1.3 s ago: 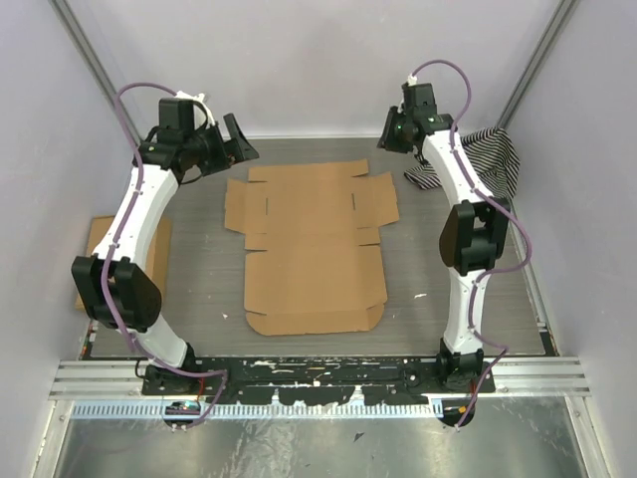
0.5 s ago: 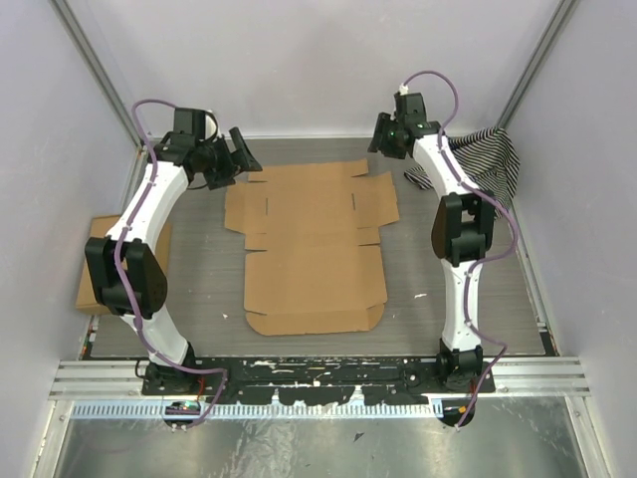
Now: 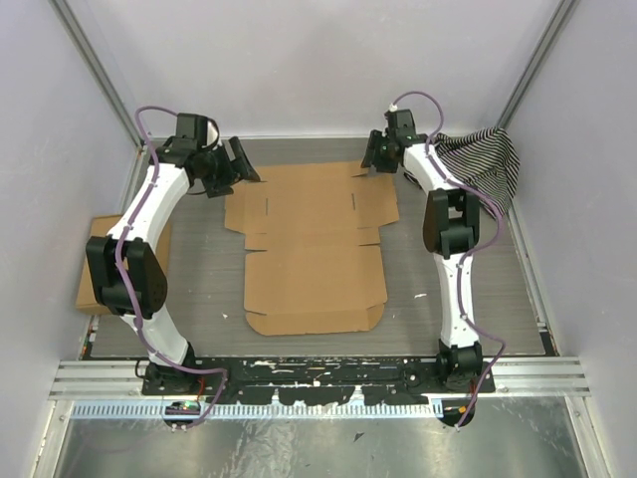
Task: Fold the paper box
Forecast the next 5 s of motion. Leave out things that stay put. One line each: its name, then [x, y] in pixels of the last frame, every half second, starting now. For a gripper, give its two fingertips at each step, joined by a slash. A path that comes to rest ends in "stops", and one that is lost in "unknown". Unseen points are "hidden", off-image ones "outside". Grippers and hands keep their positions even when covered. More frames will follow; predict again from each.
flat brown cardboard box blank: [313, 245] [314, 248] [315, 250] [316, 255] [316, 265] [316, 275] [317, 277] stops
robot's left gripper: [233, 191]/[257, 178] [232, 193]/[256, 180] [233, 196]/[255, 185] [236, 179]/[253, 171] [243, 185]/[260, 177] [243, 203]/[260, 196] [250, 201]/[264, 195] [253, 200]/[266, 195] [274, 193]/[287, 188] [279, 203]/[291, 197] [277, 204]/[291, 199]
robot's right gripper: [362, 166]/[376, 170] [358, 167]/[371, 171] [359, 166]/[361, 167] [368, 172]/[369, 172] [360, 183]/[361, 183] [360, 186]/[361, 186] [360, 188]/[361, 188] [361, 188]/[362, 188] [357, 186]/[359, 187] [347, 186]/[354, 187] [336, 191]/[345, 192]

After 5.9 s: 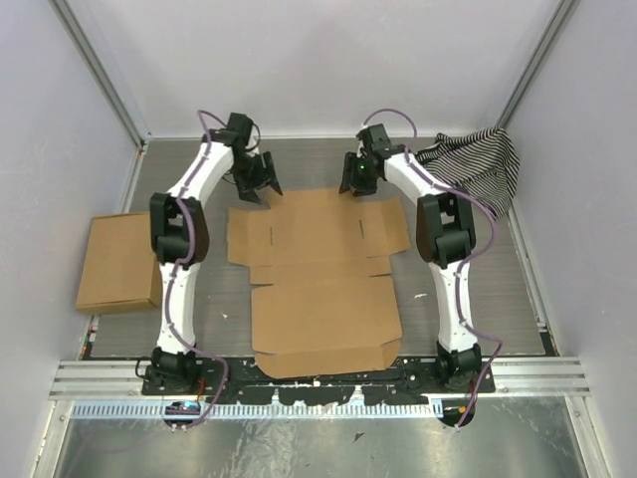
robot's left gripper: [260, 202]/[280, 193] [238, 244]/[260, 235] [241, 273]/[262, 262] [244, 279]/[264, 268] [249, 279]/[268, 269] [244, 280]/[264, 271] [245, 284]/[265, 275] [251, 273]/[270, 265] [269, 260]/[287, 253] [282, 268]/[300, 262] [277, 248]/[298, 243]
robot's right gripper: [342, 191]/[356, 194] [377, 211]/[392, 214] [376, 256]/[392, 260] [377, 267]/[393, 271] [371, 255]/[384, 258] [372, 250]/[389, 253] [372, 261]/[389, 265] [360, 250]/[372, 253] [348, 254]/[361, 256] [345, 261]/[357, 262] [346, 253]/[359, 253]

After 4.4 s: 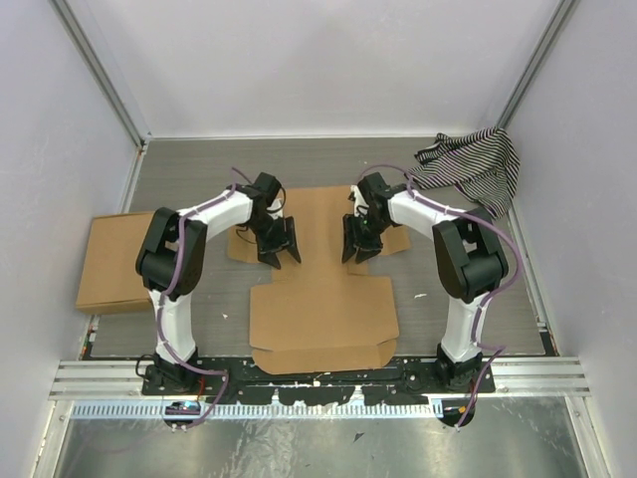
flat brown cardboard box blank: [320, 278] [321, 277] [321, 277] [323, 276] [325, 251] [316, 219] [316, 224] [317, 225] [319, 230] stops
robot's left gripper: [281, 267]/[299, 261] [278, 261]/[298, 256] [260, 186]/[279, 179] [266, 195]/[273, 192] [266, 171]/[266, 171] [267, 146]/[267, 146] [269, 143]/[269, 143] [273, 147]/[273, 147] stops
robot's right gripper: [344, 260]/[357, 261] [347, 260]/[358, 261] [361, 213]/[375, 214] [386, 206]/[399, 208] [380, 188]/[393, 191] [386, 159]/[400, 162] [384, 144]/[398, 147] [383, 150]/[397, 153] [382, 165]/[393, 168] [385, 171]/[393, 173] [388, 168]/[390, 168]

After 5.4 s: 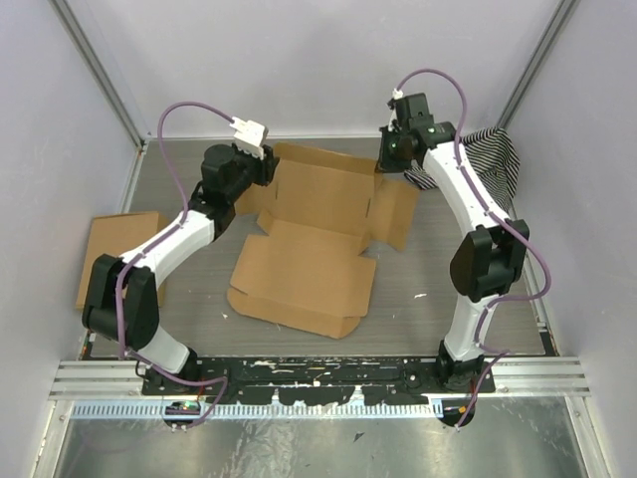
flat brown cardboard box blank: [314, 238] [316, 242] [328, 231] [328, 228] [327, 228] [323, 234] [318, 242] [312, 247] [305, 247] [301, 247] [299, 249]
robot's left gripper: [266, 152]/[278, 157] [256, 147]/[269, 152] [260, 154]/[271, 158] [264, 162]/[273, 164] [262, 167]/[269, 168] [263, 176]/[269, 177] [259, 185]/[259, 185] [254, 189]/[254, 189] [257, 186]/[257, 186] stops
robot's right gripper: [379, 170]/[380, 170] [378, 173]/[379, 173] [376, 155]/[377, 155] [371, 156]/[372, 156] [369, 155]/[370, 155] [368, 154]/[369, 154] [360, 162]/[372, 163] [423, 142]/[435, 146] [398, 194]/[406, 196] [383, 202]/[393, 202] [372, 206]/[382, 205]

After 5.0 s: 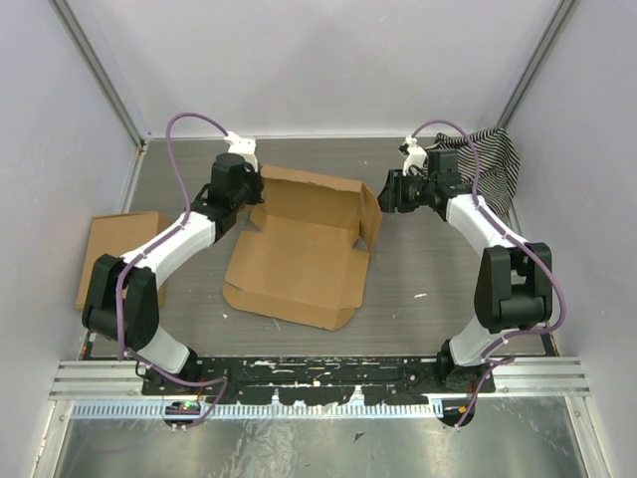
flat brown cardboard box blank: [300, 249] [295, 251] [298, 253] [301, 255] [300, 255] [303, 256] [304, 255] [311, 250] [321, 243] [331, 237] [334, 242]
robot's left gripper: [261, 185]/[261, 185] [261, 187]/[261, 187] [263, 185]/[263, 185] [261, 191]/[261, 191] [269, 187]/[269, 187] [262, 198]/[262, 198] [262, 200]/[262, 200] [265, 198]/[265, 198] [255, 202]/[267, 203] [193, 168]/[212, 163] [233, 193]/[246, 190]
robot's right gripper: [373, 206]/[382, 205] [368, 214]/[380, 212] [371, 214]/[383, 213] [367, 216]/[378, 214] [362, 220]/[374, 216] [359, 232]/[373, 229] [355, 224]/[369, 221] [359, 216]/[365, 215] [384, 212]/[386, 212] [392, 205]/[394, 205] [384, 201]/[386, 201]

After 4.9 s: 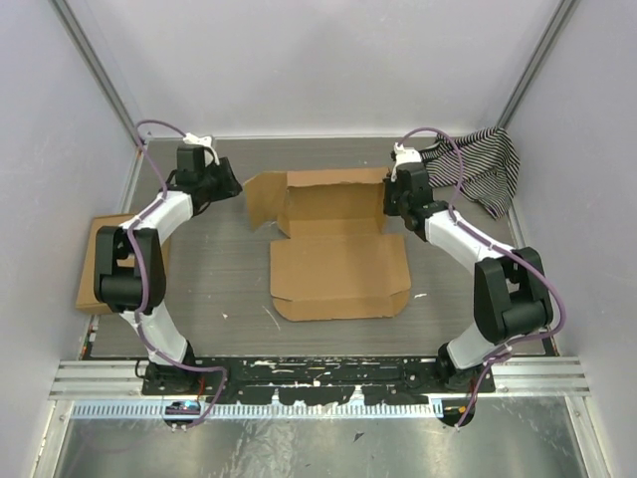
flat brown cardboard box blank: [334, 242] [334, 244] [332, 245] [330, 246] [324, 246] [313, 247] [310, 261] [310, 263] [303, 257] stops
robot's left gripper: [227, 191]/[241, 188] [252, 203]/[263, 201] [263, 199]/[273, 199] [274, 200]/[285, 201] [271, 204]/[283, 205] [268, 196]/[268, 196] [260, 207]/[260, 207] [263, 218]/[268, 218] [255, 223]/[263, 224] [248, 195]/[258, 195] [268, 201]/[284, 200]
robot's right gripper: [386, 201]/[388, 201] [380, 199]/[382, 198] [379, 198]/[381, 198] [377, 199]/[379, 199] [374, 201]/[376, 201] [369, 205]/[371, 205] [366, 208]/[368, 209] [367, 211]/[369, 212] [363, 213]/[368, 214] [352, 216]/[371, 219] [354, 224]/[369, 226]

